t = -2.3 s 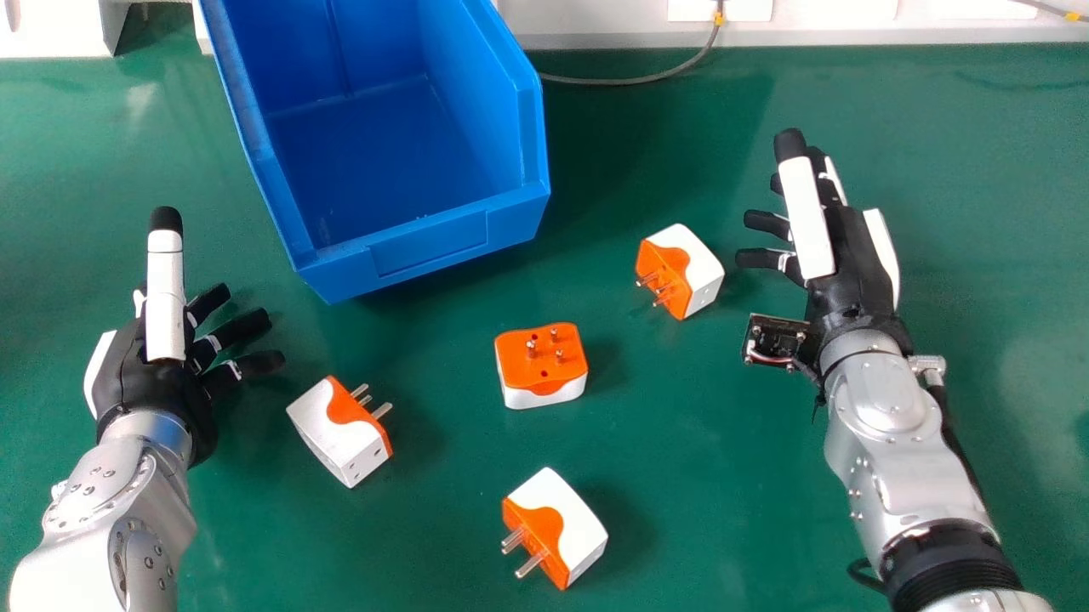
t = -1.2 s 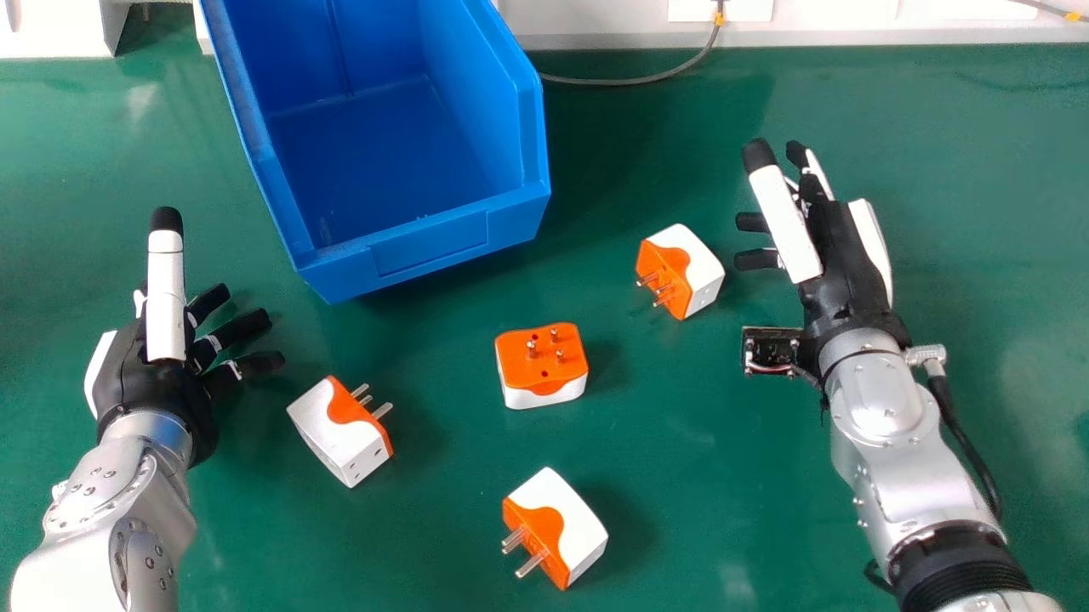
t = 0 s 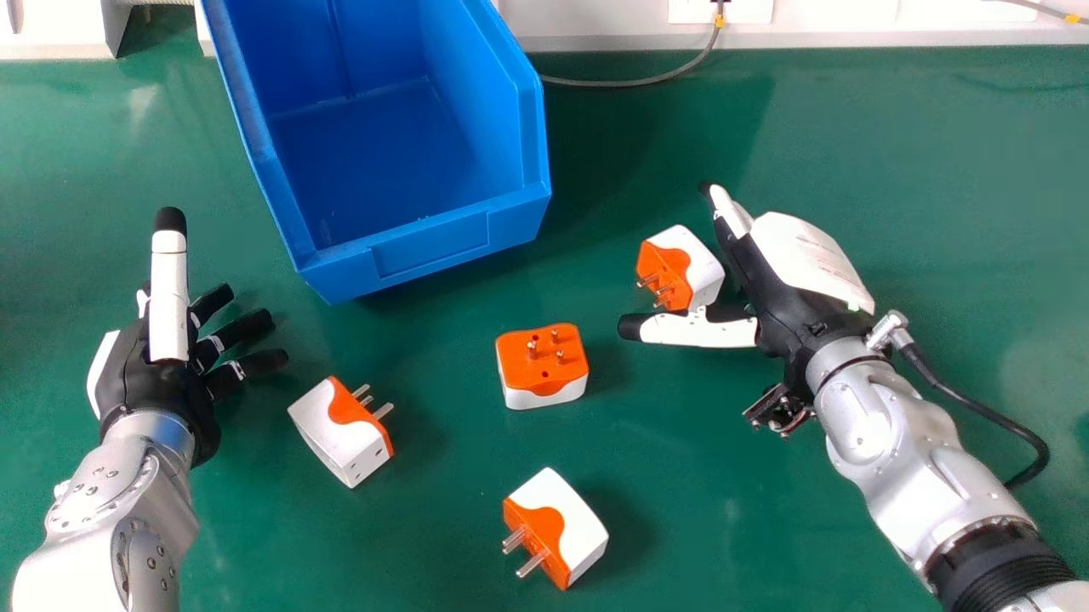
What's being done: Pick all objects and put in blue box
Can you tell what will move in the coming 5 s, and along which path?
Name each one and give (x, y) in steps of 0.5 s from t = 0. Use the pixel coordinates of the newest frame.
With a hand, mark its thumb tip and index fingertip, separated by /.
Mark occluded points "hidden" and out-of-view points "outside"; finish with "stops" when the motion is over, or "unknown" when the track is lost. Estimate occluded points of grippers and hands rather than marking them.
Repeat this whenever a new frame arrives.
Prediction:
white and orange plug adapter: (679, 270) (679, 270) (679, 270) (679, 270) (679, 270) (679, 271) (678, 272) (676, 275) (674, 277) (667, 265) (660, 232)
right robot hand: (623, 326)/(704, 187) (623, 342)/(698, 192) (625, 361)/(687, 197) (627, 358)/(687, 191) (633, 354)/(678, 183) (638, 359)/(651, 207) (638, 358)/(632, 232) (636, 352)/(634, 242) (634, 347)/(637, 252) (626, 328)/(634, 241) (609, 288)/(625, 196)

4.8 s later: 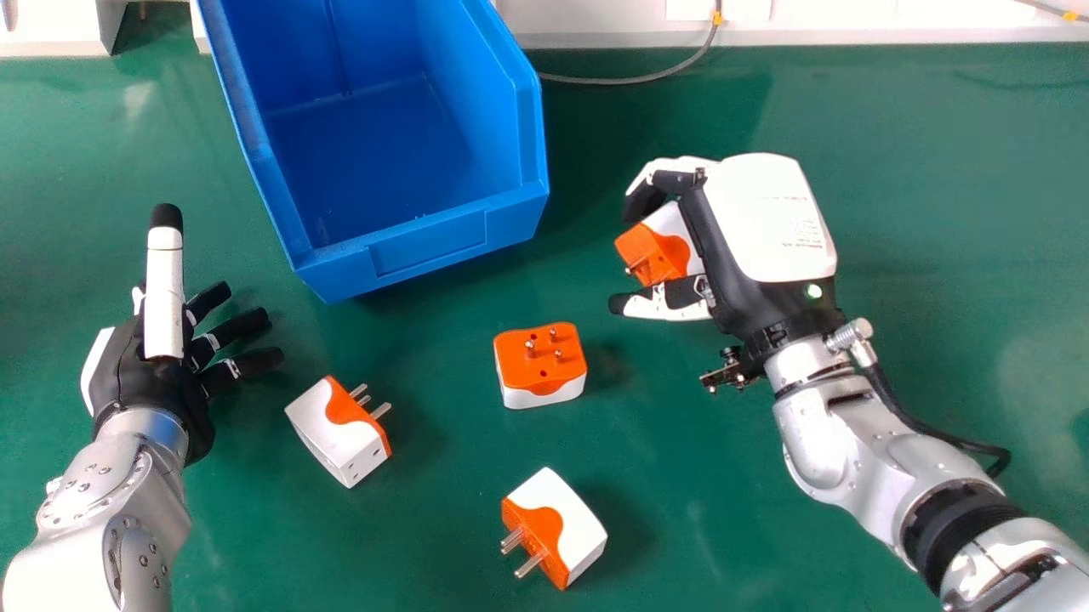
white and orange plug adapter: (660, 245) (658, 230) (656, 235) (622, 211) (530, 155) (439, 99) hidden hidden hidden (397, 142) (427, 126)
left robot hand: (167, 211)/(145, 291) (167, 211)/(145, 291) (167, 211)/(145, 291) (170, 210)/(148, 288) (174, 209)/(152, 282) (178, 208)/(156, 277) (183, 209)/(159, 277) (188, 210)/(163, 278) stops
right robot hand: (614, 304)/(628, 214) (603, 285)/(621, 192) (600, 289)/(619, 198) (573, 271)/(580, 180) (500, 230)/(476, 137) (426, 188)/(373, 94) (441, 163)/(363, 72) (477, 142)/(376, 56) (498, 135)/(365, 31) (495, 148)/(329, 1) (481, 151)/(383, 0)

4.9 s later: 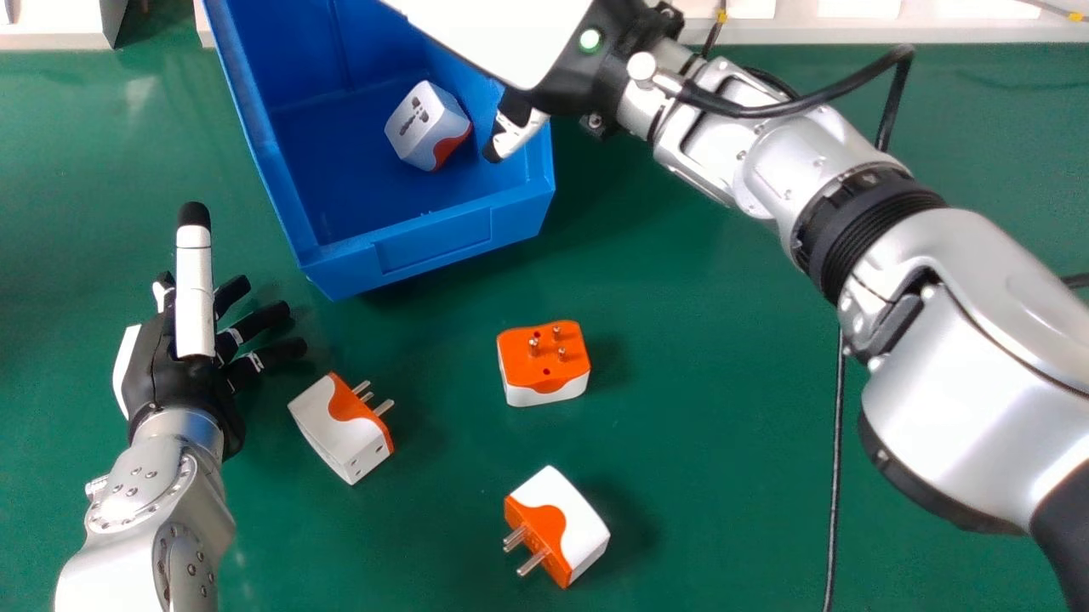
left robot hand: (194, 211)/(167, 279) (197, 212)/(170, 280) (194, 216)/(168, 286) (194, 219)/(168, 290) (192, 222)/(167, 294) (190, 226)/(165, 298) (190, 226)/(164, 300) (188, 225)/(163, 300) (183, 227)/(159, 302) (177, 225)/(155, 301) (175, 221)/(152, 297)
right robot hand: (490, 153)/(340, 0) (444, 144)/(553, 0) (553, 445)/(585, 99) (596, 583)/(468, 358) (575, 610)/(419, 431) (539, 610)/(388, 458) (519, 610)/(376, 477) (520, 610)/(400, 498) (518, 610)/(433, 542) (519, 610)/(450, 553) (520, 604)/(461, 531)

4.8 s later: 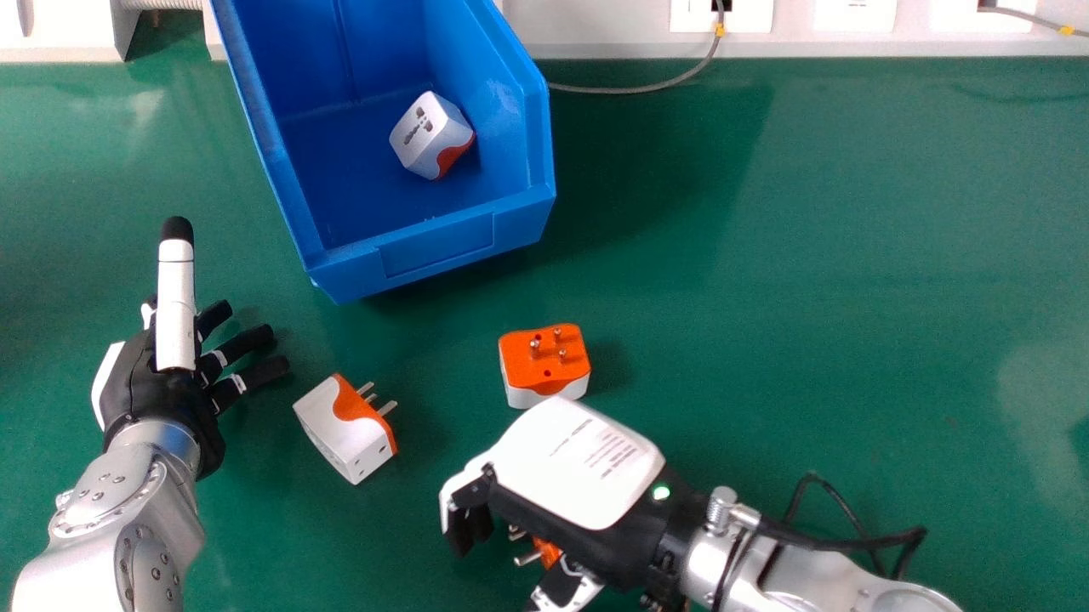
white and orange plug adapter: (560, 520) (551, 512) (548, 510) (539, 464) (533, 433) (532, 424) (541, 415) (558, 394) (545, 304) (507, 175) (472, 126)
left robot hand: (177, 223)/(155, 299) (172, 218)/(148, 294) (172, 218)/(148, 294) (171, 218)/(147, 294) (170, 218)/(146, 294) (168, 218)/(146, 294) (170, 217)/(147, 293) (173, 213)/(149, 289) (176, 207)/(152, 281) (178, 203)/(153, 275) (183, 200)/(156, 270)
right robot hand: (522, 610)/(459, 546) (516, 592)/(465, 508) (509, 590)/(459, 507) (492, 538)/(457, 452) (479, 502)/(455, 416) (475, 492)/(455, 409) (482, 481)/(466, 399) (494, 456)/(487, 376) (477, 358)/(471, 279) (433, 230)/(423, 137) (441, 188)/(395, 109)

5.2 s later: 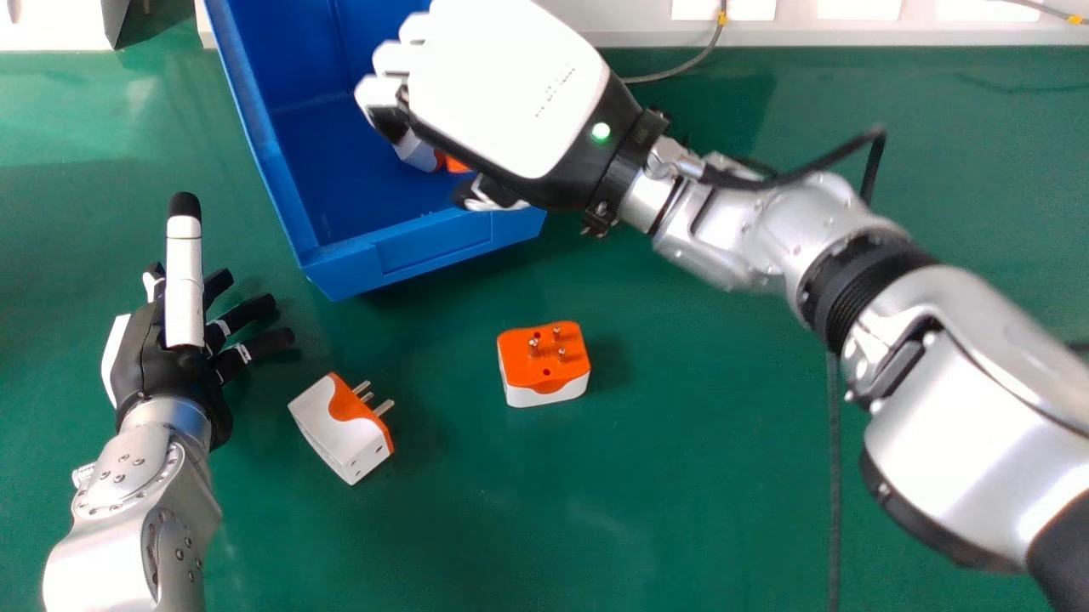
white and orange plug adapter: (427, 129) (427, 129) (427, 129) (427, 129) (414, 117) (401, 104) (389, 96) (379, 94) stops
white and orange plug adapter: (459, 129) hidden hidden hidden hidden hidden (349, 185) (357, 160) stops
left robot hand: (185, 199)/(158, 267) (185, 199)/(158, 267) (186, 198)/(159, 267) (187, 197)/(160, 267) (194, 197)/(165, 266) (202, 196)/(170, 264) (206, 195)/(174, 264) (206, 195)/(174, 264) (208, 197)/(174, 264) (202, 199)/(172, 265) (199, 204)/(171, 272)
right robot hand: (459, 195)/(391, 131) (512, 151)/(405, 90) (480, 144)/(370, 78) (447, 136)/(335, 66) (457, 137)/(334, 41) (467, 139)/(333, 15) (464, 147)/(325, 0) (441, 165)/(306, 0) (444, 241)/(456, 0) (519, 479)/(453, 240) (524, 483)/(454, 271)

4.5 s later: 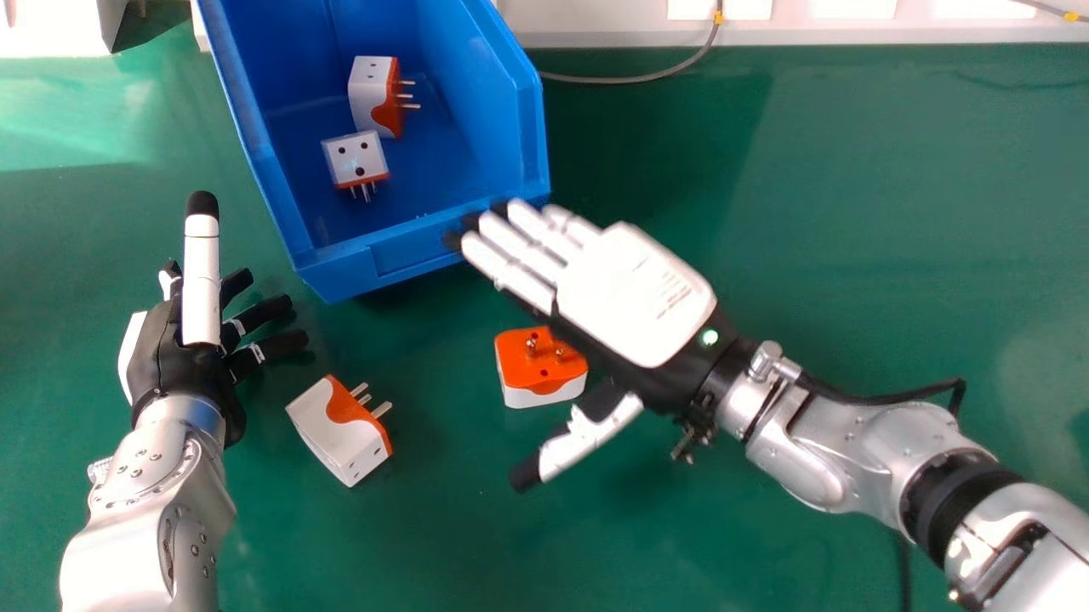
white and orange plug adapter: (543, 365) (538, 364) (533, 362) (532, 365) (547, 390) (558, 406) (563, 407) (567, 402) stops
left robot hand: (202, 199)/(172, 265) (199, 204)/(171, 272) (196, 210)/(169, 279) (193, 215)/(168, 285) (191, 219)/(165, 288) stops
right robot hand: (519, 479)/(453, 240) (524, 483)/(454, 271) (530, 487)/(455, 303) (534, 489)/(458, 335) (533, 487)/(468, 368) (534, 485)/(477, 390) (537, 474)/(488, 391) (540, 457)/(497, 382) (537, 451)/(496, 376) (535, 447)/(496, 366) (541, 444)/(498, 345)

